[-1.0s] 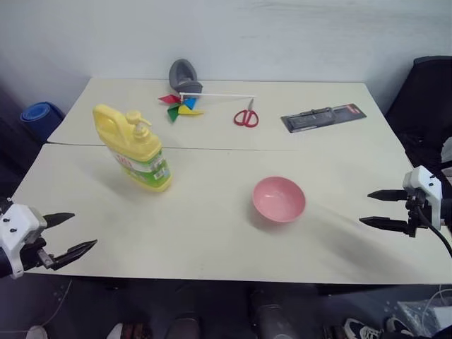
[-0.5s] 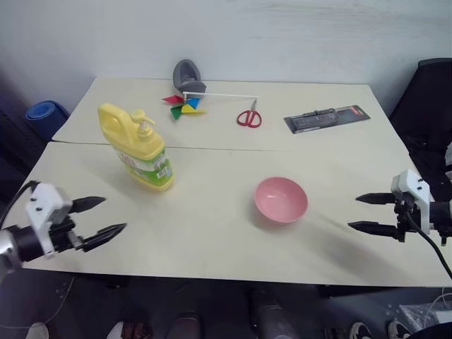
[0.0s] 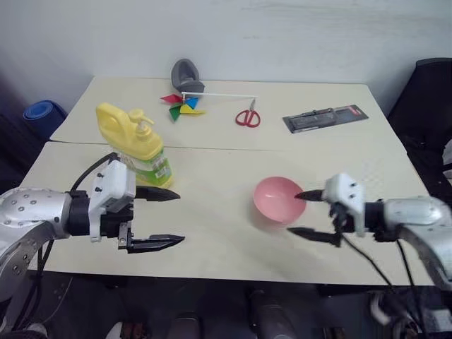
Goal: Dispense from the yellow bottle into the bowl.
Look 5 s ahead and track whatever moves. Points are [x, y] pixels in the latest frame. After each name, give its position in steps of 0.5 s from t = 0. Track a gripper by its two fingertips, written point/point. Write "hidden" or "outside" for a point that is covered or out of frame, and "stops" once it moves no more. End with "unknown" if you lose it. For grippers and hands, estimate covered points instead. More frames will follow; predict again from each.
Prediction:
pink bowl: [280, 200] [280, 200] [280, 200] [258, 182] [231, 163] [192, 137] [172, 135] [156, 135] stops
left gripper: [181, 197]/[185, 238] [183, 189]/[188, 230] [184, 180]/[190, 220] [156, 144]/[167, 180] [122, 96]/[138, 129] [84, 66]/[98, 86] [93, 79]/[101, 89] [107, 97]/[109, 100] [123, 97]/[126, 100] [129, 105]/[131, 107] [127, 107]/[130, 110]
right gripper: [294, 196]/[286, 229] [268, 203]/[260, 230] [268, 211]/[266, 220] [250, 197]/[247, 202] [225, 178]/[222, 183] [191, 155]/[188, 161] [177, 152]/[176, 160] [166, 152]/[167, 162] stops

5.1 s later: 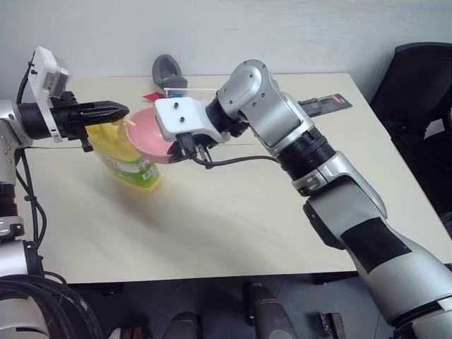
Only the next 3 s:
pink bowl: [158, 134] [158, 138] [156, 143] [158, 143] [177, 149] [231, 173] [242, 175]
left gripper: [126, 108]/[129, 111] [128, 114]/[131, 116] [130, 117]/[132, 119] [124, 107]/[128, 112] [94, 84]/[104, 106] [87, 142]/[94, 181] [89, 175]/[99, 215]
right gripper: [167, 153]/[169, 162] [166, 154]/[167, 163] [163, 158]/[164, 166] [165, 159]/[166, 168] [185, 167]/[185, 175] [233, 189]/[231, 196] [244, 191]/[244, 200]

